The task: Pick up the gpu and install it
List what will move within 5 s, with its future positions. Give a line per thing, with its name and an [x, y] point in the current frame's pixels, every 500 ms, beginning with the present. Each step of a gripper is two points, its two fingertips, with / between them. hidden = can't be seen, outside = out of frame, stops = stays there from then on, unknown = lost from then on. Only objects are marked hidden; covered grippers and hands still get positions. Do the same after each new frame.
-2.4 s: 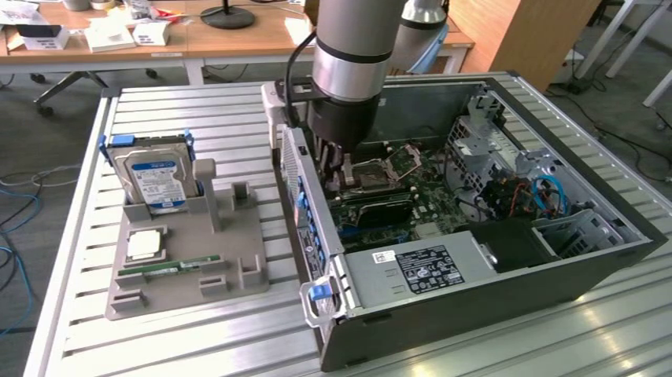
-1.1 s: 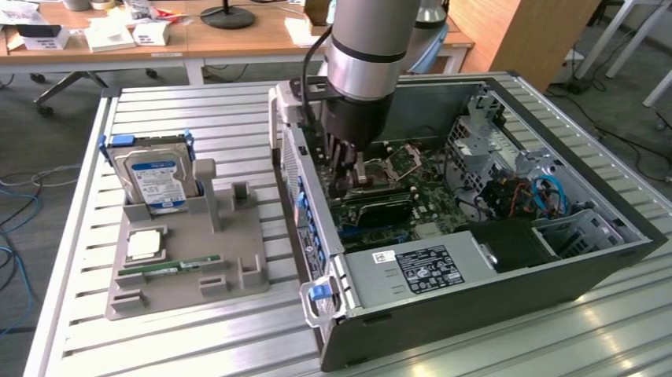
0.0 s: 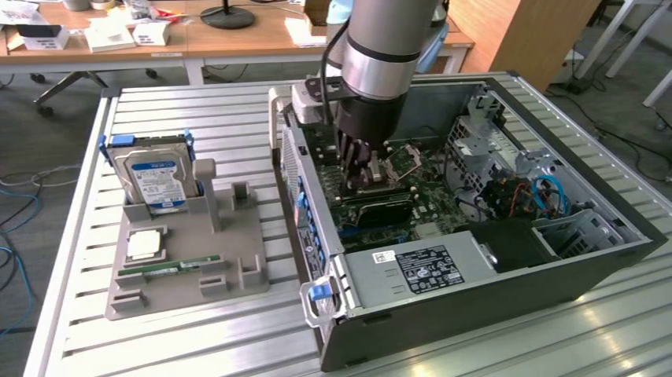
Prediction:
metal CPU socket lever: [350, 177] [352, 177] [355, 178] [358, 179] [360, 180] [361, 181] [361, 181] stops
gripper: [348, 193]/[348, 193] [350, 193]/[351, 193] [354, 192]/[354, 192] [360, 191]/[360, 192] [364, 191]/[364, 191] [365, 191]/[365, 191] [366, 190]/[366, 191] [369, 190]/[370, 190] [370, 190]/[371, 190] [370, 193]/[370, 193] [369, 197]/[369, 197]

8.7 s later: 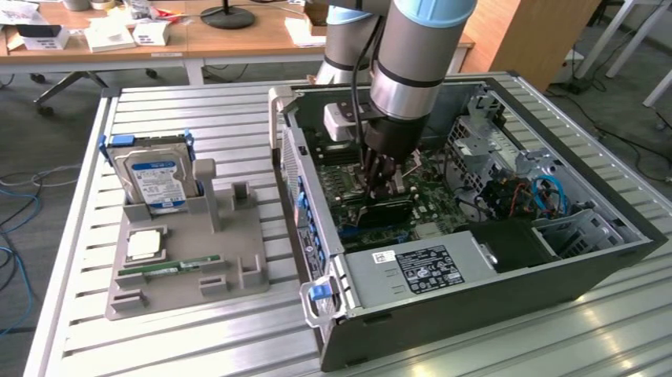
gripper: [370, 202]/[370, 202] [370, 202]/[370, 202] [370, 202]/[370, 203] [370, 203]/[370, 203] [370, 203]/[370, 203] [370, 202]/[370, 203] [371, 198]/[371, 199] [372, 194]/[372, 194] [373, 189]/[373, 190] [374, 186]/[374, 186] [375, 183]/[375, 184]

